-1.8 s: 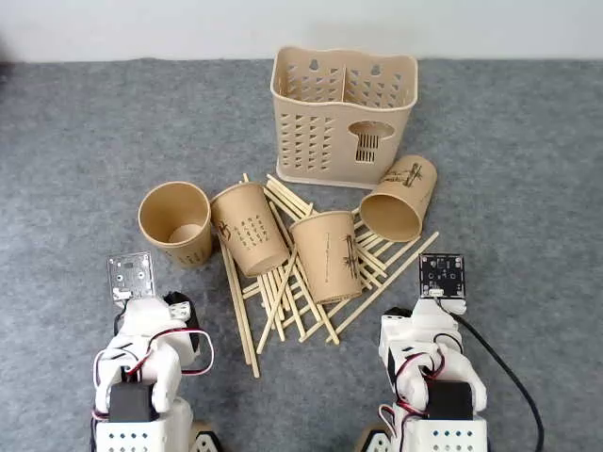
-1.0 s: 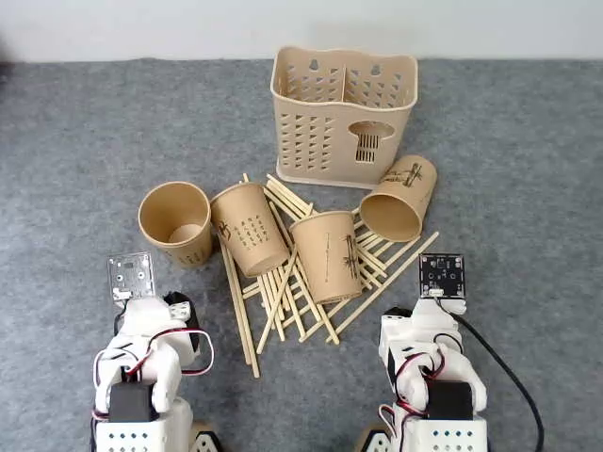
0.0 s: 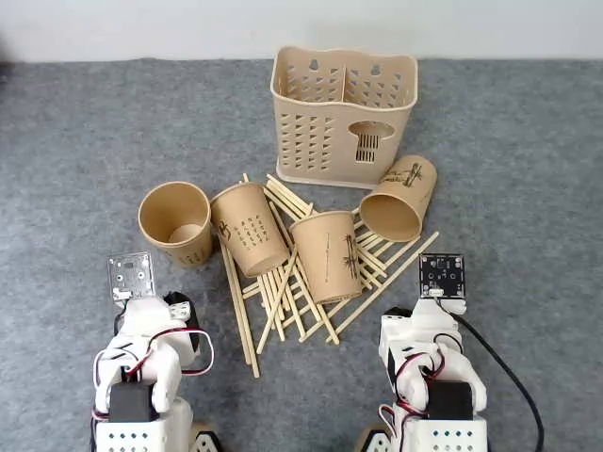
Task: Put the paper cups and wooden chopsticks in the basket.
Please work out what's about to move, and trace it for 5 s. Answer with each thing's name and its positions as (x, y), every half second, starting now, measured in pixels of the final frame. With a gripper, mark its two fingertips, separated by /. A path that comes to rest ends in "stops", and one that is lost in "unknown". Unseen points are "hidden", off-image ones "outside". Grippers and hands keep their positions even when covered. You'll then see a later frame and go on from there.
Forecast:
brown paper cup: (399, 198) (399, 198) (399, 198) (399, 198) (399, 198) (399, 198) (399, 198) (399, 199) (379, 203) (291, 188) (187, 204)
right gripper: (392, 312)/(401, 310) (391, 322)/(401, 320) (398, 322)/(407, 320) (422, 288)/(435, 280) (413, 263)/(439, 238) (407, 241)/(435, 216) (400, 218)/(431, 193) (411, 203)/(423, 195) (402, 197)/(411, 192) (324, 176)/(333, 169) (220, 181)/(229, 175)

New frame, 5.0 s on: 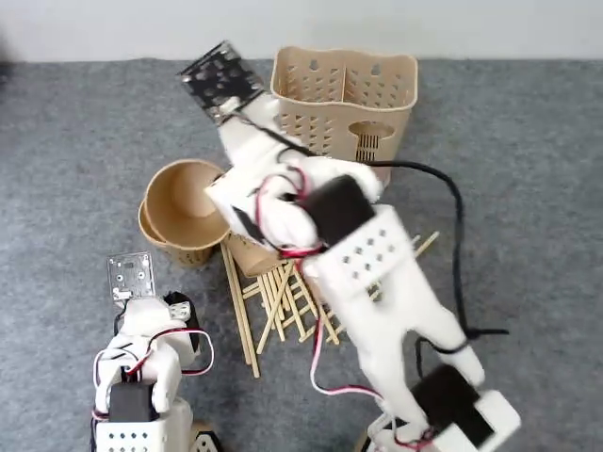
brown paper cup: (187, 204) (175, 211) (172, 217) stops
brown paper cup: (327, 256) (327, 256) (327, 256) (327, 256) (327, 256) (327, 256) (333, 260) (347, 251) (297, 228) (227, 189) (190, 164)
right gripper: (220, 181)/(229, 175) (209, 191)/(218, 186) (203, 203)/(228, 192) (281, 185)/(305, 173) (300, 218)/(326, 207) (309, 231)/(334, 213) (318, 247)/(337, 230) (326, 244)/(337, 233) (284, 233)/(292, 224) (217, 209)/(224, 200) (179, 186)/(186, 178)

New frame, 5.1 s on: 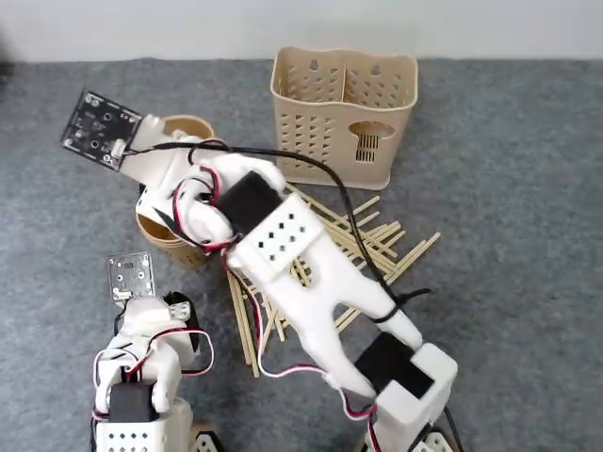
brown paper cup: (186, 161) (167, 179) hidden hidden (172, 214) stops
brown paper cup: (245, 230) (245, 230) (245, 230) (245, 230) (245, 230) (255, 234) (299, 251) (313, 254) (316, 248) (319, 251) (323, 266)
right gripper: (175, 183)/(182, 174) (158, 200)/(165, 191) (164, 219)/(184, 198) (209, 211)/(232, 191) (236, 209)/(260, 191) (243, 215)/(263, 200) (278, 232)/(290, 221) (288, 232)/(309, 215) (274, 235)/(297, 215) (275, 243)/(297, 224) (292, 254)/(308, 239)

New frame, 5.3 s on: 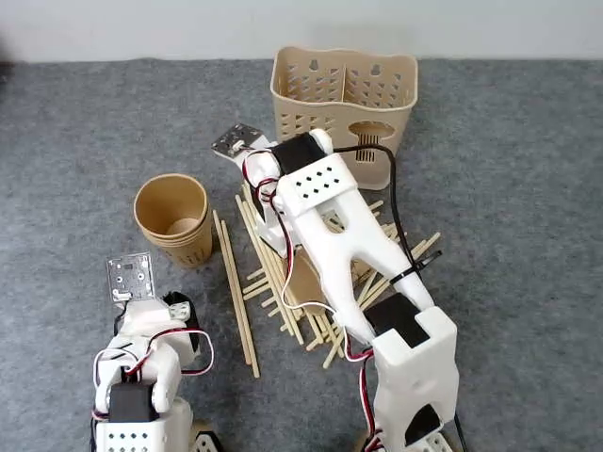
brown paper cup: (326, 274) (332, 270) (338, 266) (341, 267) (341, 267) (349, 272) (335, 277) (332, 274) (335, 273) (329, 277) (322, 281)
right gripper: (296, 256)/(308, 245) (302, 262)/(321, 246) (309, 273)/(333, 252) (312, 288)/(337, 266) (313, 278)/(334, 260) (335, 266)/(344, 258) (344, 262)/(353, 255) (363, 259)/(381, 244) (368, 260)/(388, 243) (358, 263)/(372, 252) (348, 266)/(356, 260)

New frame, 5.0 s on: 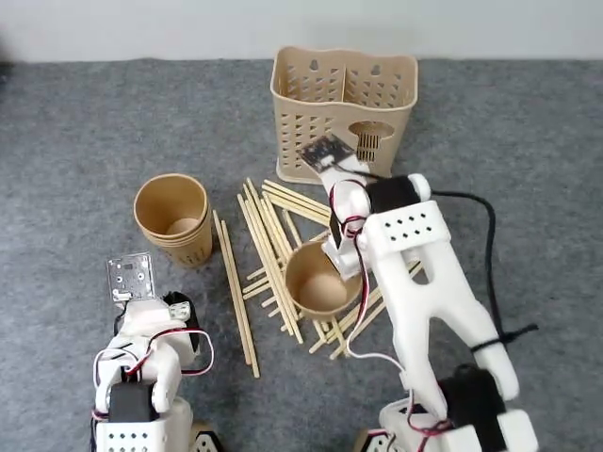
brown paper cup: (174, 218) (176, 218) (177, 219) (178, 219) (174, 218) (174, 218) (174, 219) (174, 219) (178, 225) (191, 240) (201, 186)
brown paper cup: (172, 214) (174, 214) (176, 215) (178, 216) (172, 215) (172, 215) (172, 216) (172, 216) (177, 222) (190, 241) (200, 186)
brown paper cup: (322, 281) (275, 255) (227, 228) (180, 202) (171, 210) (171, 210) (171, 212) (171, 212) (176, 220) (190, 243) (199, 187)
brown paper cup: (176, 223) (177, 224) (179, 224) (180, 224) (176, 223) (176, 223) (176, 223) (176, 223) (180, 228) (191, 239) (202, 185)
right gripper: (348, 266)/(356, 260) (302, 244)/(310, 237) (255, 221)/(264, 214) (209, 198)/(219, 191) (215, 195)/(237, 178) (212, 205)/(236, 189) (200, 219)/(224, 202) (196, 216)/(220, 199) (198, 221)/(219, 208) (205, 228)/(214, 222) (224, 180)/(233, 173)

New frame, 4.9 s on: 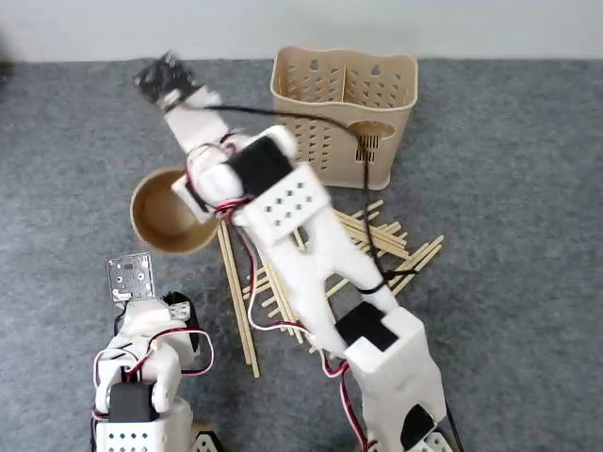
brown paper cup: (176, 210) (299, 88) (339, 82) (379, 76) (380, 90) stops
brown paper cup: (175, 210) (298, 89) (339, 81) (380, 74) (381, 85) stops
brown paper cup: (174, 211) (297, 89) (339, 80) (381, 71) (382, 79) stops
brown paper cup: (177, 210) (300, 87) (339, 83) (378, 79) (380, 96) (378, 101) stops
right gripper: (198, 201)/(206, 194) (331, 96)/(340, 91) (368, 88)/(377, 84) (405, 80)/(415, 77) (406, 76)/(421, 72) (389, 102)/(414, 97) (369, 163)/(396, 155) (350, 227)/(378, 215) (298, 257)/(325, 241) (269, 271)/(296, 254) (278, 264)/(295, 254)

